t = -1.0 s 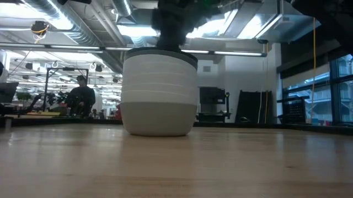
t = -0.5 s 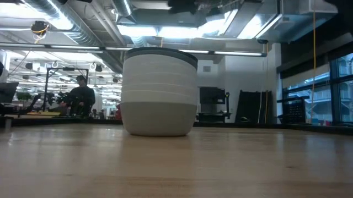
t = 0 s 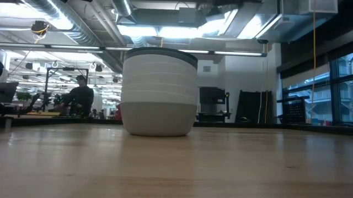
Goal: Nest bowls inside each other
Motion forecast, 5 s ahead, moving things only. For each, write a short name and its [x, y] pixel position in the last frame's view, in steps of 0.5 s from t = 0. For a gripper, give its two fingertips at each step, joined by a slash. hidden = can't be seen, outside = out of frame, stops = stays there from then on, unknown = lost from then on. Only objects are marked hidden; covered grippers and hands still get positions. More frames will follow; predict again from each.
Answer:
robot's left gripper: [94, 3]/outside [96, 0]/outside [109, 20]/[109, 18] [103, 29]/[105, 26] [96, 40]/[99, 39] [95, 54]/[99, 54] stops
robot's right gripper: outside/[211, 4] [236, 12]/[236, 19] [240, 33]/[240, 40] [249, 40]/[249, 47] [253, 46]/[255, 51] [255, 51]/[258, 55] stops

